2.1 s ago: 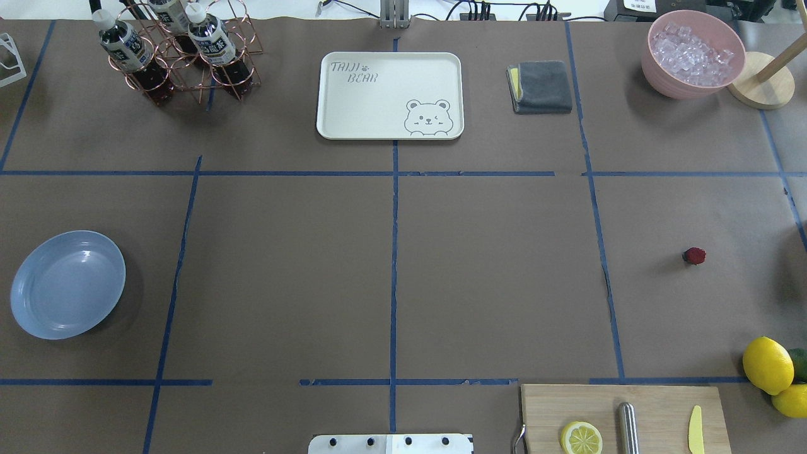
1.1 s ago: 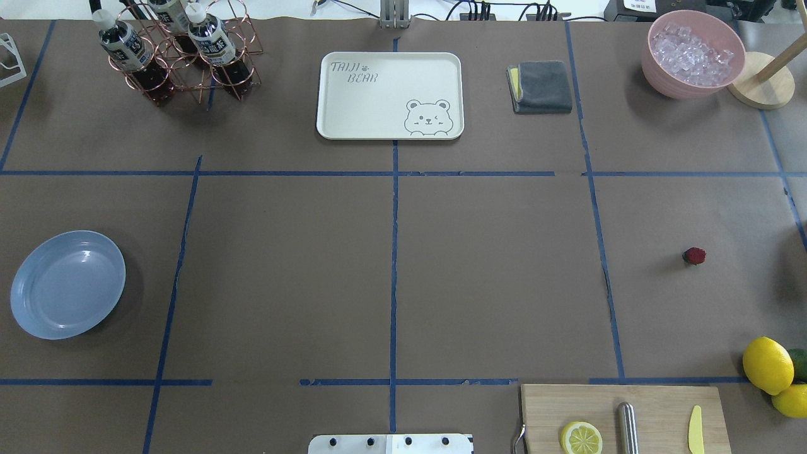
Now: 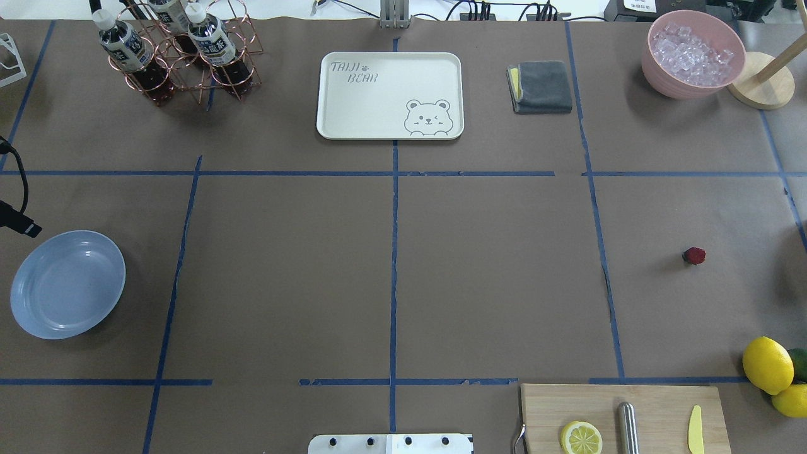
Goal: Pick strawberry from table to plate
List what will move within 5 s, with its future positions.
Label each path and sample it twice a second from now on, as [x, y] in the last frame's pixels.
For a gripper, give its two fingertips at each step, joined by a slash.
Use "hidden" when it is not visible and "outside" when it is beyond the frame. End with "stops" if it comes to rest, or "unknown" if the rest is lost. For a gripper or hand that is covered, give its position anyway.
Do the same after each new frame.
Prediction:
blue plate: [68, 285] [68, 285] [68, 285] [73, 285] [123, 273] [215, 244] [293, 249] [370, 254] [395, 255] stops
robot's left gripper: [4, 217]/[39, 236] [20, 244]/[51, 264] [22, 255]/[49, 274] [38, 263]/[46, 269] [71, 259]/[73, 261] [184, 236]/[186, 236] [314, 257]/[316, 256] [340, 260]/[342, 259] [346, 260]/[349, 259] [346, 263]/[360, 260] [344, 263]/[372, 257]
robot's right gripper: outside outside outside outside [804, 198]/outside [803, 199]/outside [798, 201]/outside [794, 202]/outside [788, 203]/outside [765, 212]/[802, 203] [699, 227]/[741, 222]

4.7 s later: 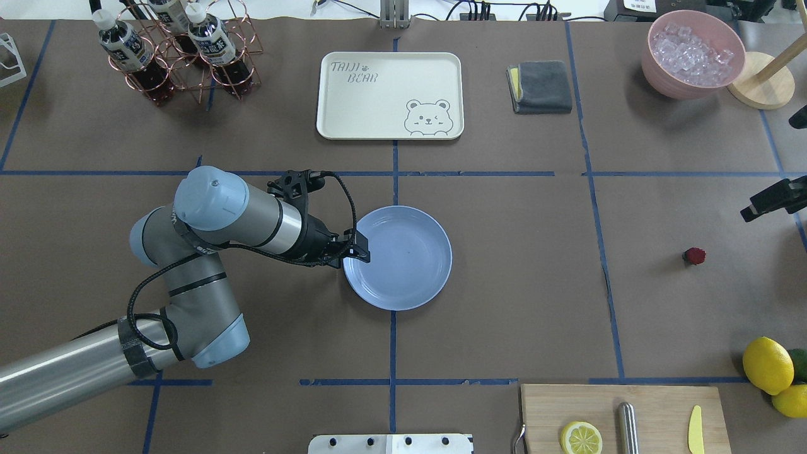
small red strawberry: [694, 256] [694, 256] [694, 256] hidden hidden [488, 255] hidden hidden hidden hidden hidden
robot's left gripper: [345, 263]/[366, 259] [345, 263]/[373, 257] [344, 263]/[374, 257] [339, 264]/[369, 258] [338, 265]/[367, 259] [292, 251]/[321, 244] [225, 234]/[254, 230] stops
robot's right gripper: [743, 216]/[782, 208] [690, 236]/[732, 231] [681, 252]/[721, 247] [678, 259]/[711, 254] [672, 251]/[686, 249] [548, 241]/[563, 243] [417, 265]/[434, 268] [390, 260]/[406, 264] [392, 259]/[408, 263] [391, 259]/[407, 263] [383, 257]/[409, 263]

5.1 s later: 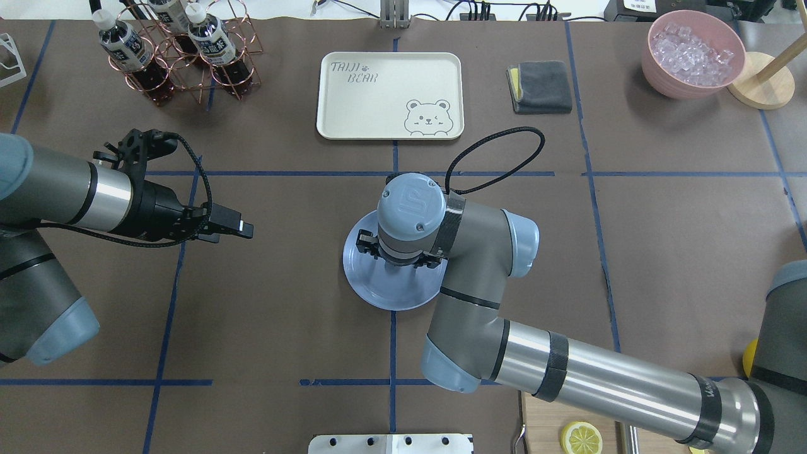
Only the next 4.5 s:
robot's left gripper: [221, 237]/[251, 233] [220, 237]/[251, 233] [213, 237]/[244, 234] [155, 239]/[191, 243] [52, 231]/[89, 244] outside outside outside outside outside
robot's right gripper: [379, 255]/[414, 263] [409, 230]/[456, 242] [554, 218]/[603, 220] [721, 193]/[768, 187] outside outside outside outside outside outside

